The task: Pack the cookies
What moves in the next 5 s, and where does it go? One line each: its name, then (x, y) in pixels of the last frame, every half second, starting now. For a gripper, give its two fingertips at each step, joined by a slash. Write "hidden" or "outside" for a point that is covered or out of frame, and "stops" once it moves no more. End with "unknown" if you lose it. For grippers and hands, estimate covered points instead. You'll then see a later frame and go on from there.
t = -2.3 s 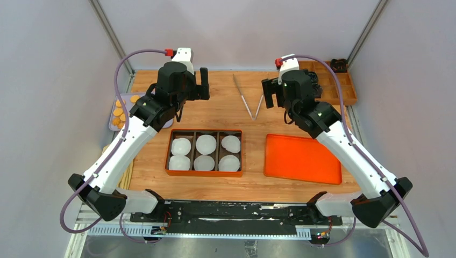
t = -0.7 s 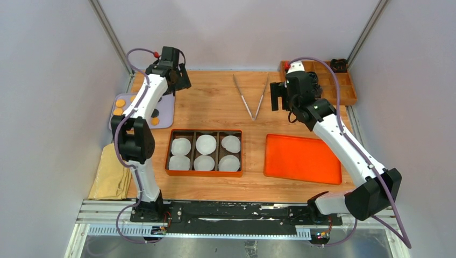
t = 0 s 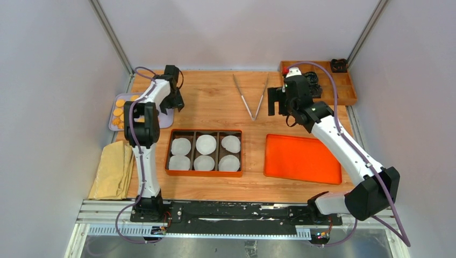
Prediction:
lavender cookie tray: (142, 111) (146, 114) (162, 111) (188, 103) (199, 99) stops
metal tongs: (252, 98) (252, 98) (252, 98) (252, 98) (252, 98) (252, 98) (251, 98) (250, 96) (250, 95) (256, 97) (265, 101)
black cookie: hidden hidden hidden (202, 103) (209, 102) stops
robot's left gripper: (167, 114)/(178, 111) (175, 112)/(175, 112) (197, 108)/(198, 108) (220, 105)/(221, 105) (229, 104)/(231, 103) (226, 98)/(237, 95) (206, 81)/(221, 79) (200, 93)/(216, 92) stops
robot's right gripper: (271, 107)/(293, 104) (270, 108)/(291, 106) (270, 109)/(291, 107) (271, 116)/(292, 115) (272, 119)/(293, 117) (266, 117)/(286, 116) (252, 111)/(271, 109) (245, 110)/(262, 108) (243, 102)/(260, 101) (250, 101)/(255, 101) (264, 112)/(268, 112)

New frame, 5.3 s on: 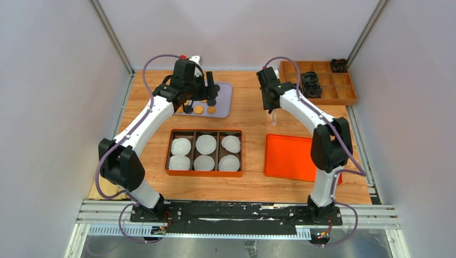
metal tongs: (271, 103) (276, 101) (273, 99) (252, 104) (227, 111) (222, 113) (224, 110) (225, 109) (225, 106) (222, 109) (205, 137)
black cookie: (212, 102) (212, 102) (212, 102) (212, 102) (212, 102) (212, 102) (214, 100) (214, 98) (214, 94) (210, 97) (192, 130)
robot's left gripper: (202, 95)/(217, 94) (203, 95)/(218, 94) (203, 95)/(218, 94) (188, 101)/(205, 99) (174, 98)/(192, 95) (173, 99)/(192, 96) (173, 99)/(192, 95) (173, 99)/(192, 95) (172, 99)/(191, 96) (155, 88)/(176, 81) (145, 98)/(164, 89)
robot's right gripper: (270, 107)/(275, 106) (273, 108)/(281, 107) (273, 110)/(280, 108) (247, 110)/(255, 107) (228, 115)/(236, 112) (222, 117)/(230, 114) (223, 115)/(231, 111) (224, 117)/(232, 113) (225, 117)/(232, 114) (226, 113)/(233, 109) (211, 151)/(216, 145)

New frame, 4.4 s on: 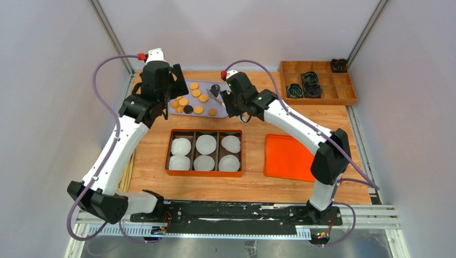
metal tongs: (226, 104) (208, 132) (199, 152) (196, 151) (194, 150) (199, 140) (217, 116) (214, 116) (211, 116) (214, 116) (219, 121)
black cookie: (214, 91) (195, 124) (185, 147) stops
robot's left gripper: (162, 88)/(183, 83) (144, 97)/(163, 88) (146, 101)/(165, 92) (147, 102)/(166, 93) (148, 102)/(167, 93) (149, 101)/(168, 92) stops
robot's right gripper: (227, 111)/(234, 108) (212, 147)/(217, 141) (208, 159)/(213, 152) (203, 155)/(208, 149) (202, 157)/(209, 148) (204, 147)/(211, 140) (224, 119)/(232, 114) (215, 125)/(221, 120) (212, 124)/(219, 120) (214, 123)/(220, 120) (224, 115)/(231, 111)

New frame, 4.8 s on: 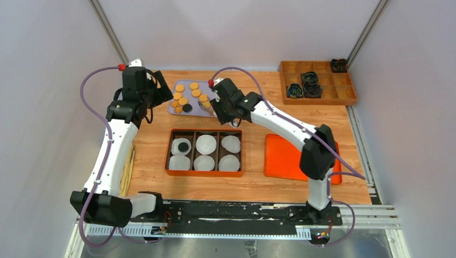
metal tongs: (219, 115) (217, 135) (220, 146) (219, 143) (214, 129) (212, 120) (213, 114) (214, 108) (230, 106) (237, 128) (242, 141)
orange cookie: (206, 105) (204, 125) (208, 136) (209, 142) stops
orange cookie: (204, 98) (204, 98) (204, 98) (204, 98) (204, 98) (203, 98) (203, 98) (203, 98) (218, 94) (225, 116) (230, 128)
robot's right gripper: (220, 119)/(227, 115) (225, 139)/(231, 134) (226, 154)/(232, 148) (226, 156)/(234, 148) (221, 136)/(229, 130) (224, 123)/(231, 119) (218, 117)/(225, 113) (216, 114)/(222, 112) (230, 112)/(236, 109) (244, 134)/(251, 130) (250, 160)/(257, 156)

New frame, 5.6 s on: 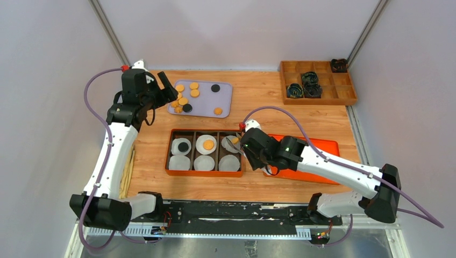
metal tongs: (247, 155) (244, 149) (243, 142) (233, 132) (215, 118) (205, 118) (201, 118) (208, 116) (211, 125) (206, 146) (202, 160)
black cookie: (187, 108) (187, 108) (187, 108) (187, 108) (187, 108) (187, 108) (188, 107) (196, 106) (195, 113) (187, 137) (183, 155)
robot's left gripper: (158, 99)/(176, 91) (159, 99)/(177, 91) (160, 98)/(178, 90) (160, 97)/(178, 90) (157, 97)/(175, 89) (149, 96)/(168, 88) stops
robot's right gripper: (251, 161)/(258, 157) (249, 162)/(257, 156) (251, 160)/(259, 155) (229, 135)/(235, 130) (214, 121)/(221, 117) (208, 126)/(214, 121) (204, 124)/(210, 119) (208, 122)/(213, 118) (218, 116)/(225, 112) (215, 158)/(220, 151) (211, 172)/(216, 165)

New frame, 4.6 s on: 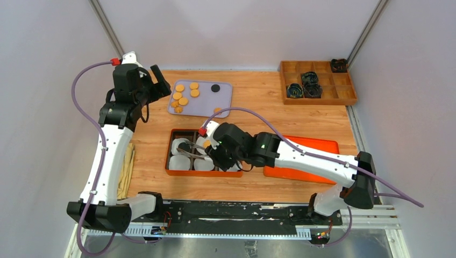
metal tongs: (202, 155) (201, 162) (199, 165) (197, 165) (198, 151) (199, 131) (207, 111) (209, 104) (210, 110) (215, 129) (220, 149)
black cookie: (184, 148) (183, 158) (181, 162) stops
orange cookie: (195, 93) (195, 93) (195, 93) (195, 93) (195, 93) (195, 93) (195, 93) (195, 93) (197, 98) (199, 118) (201, 137)
robot's right gripper: (215, 163)/(220, 156) (211, 173)/(215, 166) (206, 173)/(210, 166) (204, 172)/(209, 165) (204, 168)/(210, 159) (207, 137)/(213, 130) (214, 113)/(221, 108) (212, 112)/(218, 107) (211, 110)/(217, 107) (223, 116)/(229, 113) (225, 138)/(232, 133)

